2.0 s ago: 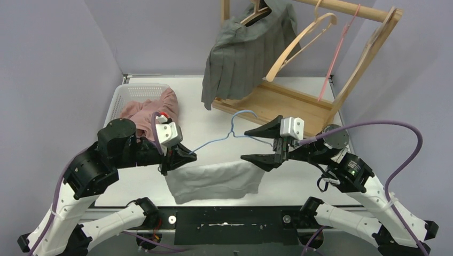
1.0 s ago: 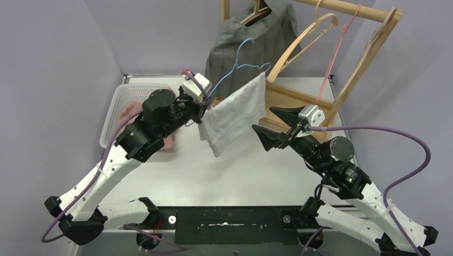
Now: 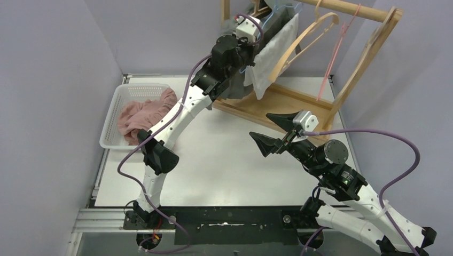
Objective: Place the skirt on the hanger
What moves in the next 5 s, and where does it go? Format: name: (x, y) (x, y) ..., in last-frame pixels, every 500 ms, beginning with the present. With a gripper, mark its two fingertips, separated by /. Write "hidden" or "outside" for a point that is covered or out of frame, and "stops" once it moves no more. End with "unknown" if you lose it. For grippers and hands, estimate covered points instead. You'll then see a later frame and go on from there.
blue wire hanger: (268, 23) (266, 30) (267, 35) stops
light grey skirt: (270, 56) (267, 60) stops
pink ruffled skirt: (150, 120) (150, 120) (150, 120) (150, 120) (151, 120) (152, 121) (158, 115) (166, 108) (190, 135) (214, 159) (228, 159)
robot's left gripper: (257, 44)/(257, 44) (250, 45)/(258, 48) (193, 58)/(208, 62) (131, 108)/(150, 102) (134, 113)/(151, 106) (136, 112)/(153, 106) (161, 102)/(161, 102) (169, 86)/(169, 86) (187, 110)/(187, 110) (220, 119)/(220, 119) (212, 153)/(222, 157)
robot's right gripper: (250, 131)/(265, 115) (251, 131)/(265, 116) (242, 129)/(257, 116) (243, 131)/(258, 123) (239, 132)/(253, 126) (237, 125)/(251, 121) (256, 112)/(272, 109) (273, 104)/(292, 103) (280, 102)/(298, 102) (272, 115)/(290, 116) (259, 132)/(276, 135)

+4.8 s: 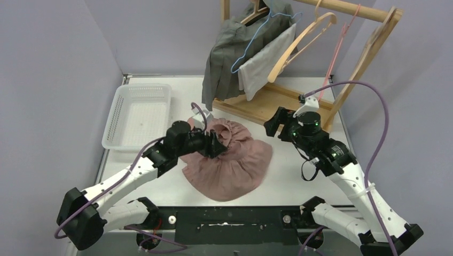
pink ruffled skirt: (227, 158) (230, 161) (230, 161) (230, 161) (231, 155) (234, 132) (231, 150) stops
robot's left gripper: (219, 143)/(226, 147) (201, 135)/(212, 136) (220, 127)/(228, 128) (226, 134)/(230, 134) (217, 129)/(217, 129) (200, 95)/(200, 95) (198, 147)/(198, 147) (191, 135)/(197, 133) (190, 124)/(197, 123) stops
robot's right gripper: (266, 124)/(283, 127) (242, 144)/(259, 145) (259, 157)/(266, 158) (257, 159)/(264, 161) (269, 152)/(269, 152) (274, 114)/(274, 114) (262, 143)/(273, 145) (268, 115)/(285, 114) (321, 46)/(339, 55) (343, 53)/(356, 60) (334, 52)/(345, 56)

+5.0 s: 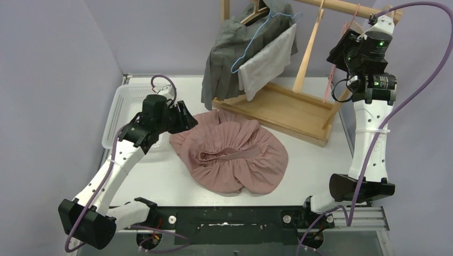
blue wire hanger: (267, 35) (268, 35) (269, 36) (273, 37) (278, 36) stops
light grey skirt: (266, 63) (267, 63) (268, 64) (272, 65) (279, 68) stops
pink wire hanger: (340, 52) (339, 59) (338, 66) (341, 74) (351, 67) (347, 86) (318, 125) (281, 130) (258, 134) (234, 138) (237, 137)
wooden clothes rack: (304, 73) (306, 76) (308, 79) (310, 83) stops
dark grey pleated skirt: (248, 52) (248, 52) (248, 52) (253, 51) (265, 50) (259, 49) stops
wooden hanger: (309, 47) (310, 49) (311, 51) (314, 55) (311, 56) (310, 55) (309, 50) (313, 47) (310, 49) (309, 51) (310, 53)
robot's left gripper: (188, 124)/(196, 122) (187, 123)/(195, 122) (185, 123)/(194, 121) (185, 119)/(194, 118) (187, 117)/(196, 116) (186, 115)/(195, 114) (176, 102)/(190, 105) (188, 96)/(201, 111) (229, 116)/(233, 134) (231, 130)/(232, 137) (219, 139)/(219, 141)
robot's right gripper: (334, 52)/(345, 56) (337, 55)/(337, 55) (343, 52)/(343, 52) (345, 79)/(346, 79) (352, 60)/(353, 60) (351, 87)/(352, 87) (325, 128)/(326, 128) (293, 129)/(294, 129) (274, 132)/(275, 132) (249, 138)/(250, 138) (251, 137)/(251, 137)

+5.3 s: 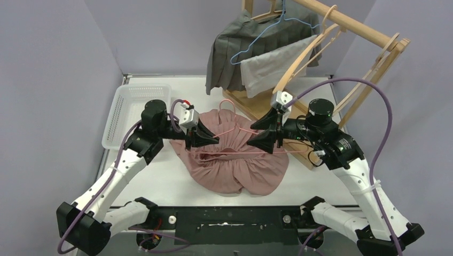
pink wire hanger: (239, 136) (238, 136) (241, 136) (251, 149) (243, 150) (240, 149) (240, 149) (237, 148) (233, 144) (229, 140) (228, 140)
robot's left gripper: (219, 140)/(219, 140) (219, 136)/(219, 136) (207, 126)/(212, 135) (198, 149)/(202, 149) (199, 154)/(201, 154) (200, 152)/(200, 152) (202, 146)/(202, 146) (208, 135)/(208, 135) (212, 133)/(215, 132) (191, 110)/(201, 120) (209, 121)/(211, 129)
robot's right gripper: (247, 140)/(250, 128) (225, 127)/(226, 124) (237, 128)/(237, 128) (245, 145)/(245, 144) (238, 146)/(238, 145) (233, 144)/(233, 143) (232, 144)/(232, 143) (230, 143)/(230, 143) (227, 135)/(227, 134) (226, 127)/(226, 126) (225, 128)/(225, 128)

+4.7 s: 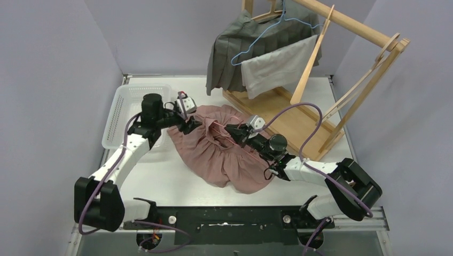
pink ruffled skirt: (223, 149) (224, 151) (225, 153) (216, 156) (196, 153) (188, 154) (190, 156) (194, 157) (197, 158) (199, 160) (203, 163)
pink wire hanger: (229, 139) (227, 140) (226, 140) (218, 131) (208, 118) (204, 117) (202, 124) (199, 133) (201, 133) (202, 139) (204, 141)
robot's left gripper: (197, 111)/(202, 122) (213, 127)/(214, 130) (222, 133)/(222, 137) (214, 135)/(214, 136) (195, 115)/(195, 115) (190, 117)/(190, 118) (189, 118)/(189, 118) (181, 132)/(182, 133) (184, 135)/(184, 135) (190, 138)/(190, 139) (193, 142)/(193, 142)
robot's right gripper: (226, 126)/(226, 126) (224, 130)/(224, 130) (222, 132)/(223, 132) (227, 128)/(235, 118) (233, 134)/(244, 131) (224, 125)/(236, 128) (222, 138)/(226, 138) (249, 129)/(250, 129) (252, 128)/(252, 128) (229, 131)/(238, 127) (221, 144)/(227, 132)

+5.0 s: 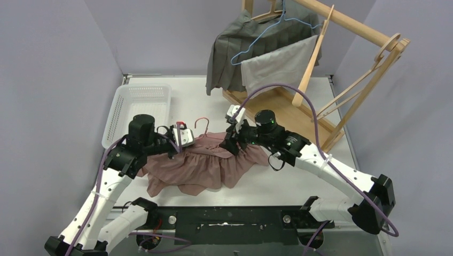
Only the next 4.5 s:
pink ruffled skirt: (203, 163) (204, 166) (232, 163) (248, 143) (276, 130) (278, 120) (276, 110) (292, 95) (290, 86) (289, 87)
pink wire hanger: (205, 141) (207, 139) (227, 132) (242, 110) (288, 87) (297, 71) (298, 58) (310, 45) (309, 39) (306, 42)
robot's left gripper: (193, 142)/(194, 142) (192, 141)/(193, 143) (187, 125)/(194, 138) (172, 102)/(189, 114) (169, 106)/(187, 114) (169, 108)/(187, 116) stops
robot's right gripper: (220, 143)/(226, 132) (220, 144)/(220, 143) (239, 137)/(239, 137) (249, 119)/(249, 119) (288, 100)/(288, 100) (310, 83)/(311, 83) (288, 65)/(288, 65) (303, 51)/(303, 51) (308, 40)/(308, 40) (300, 45)/(303, 46)

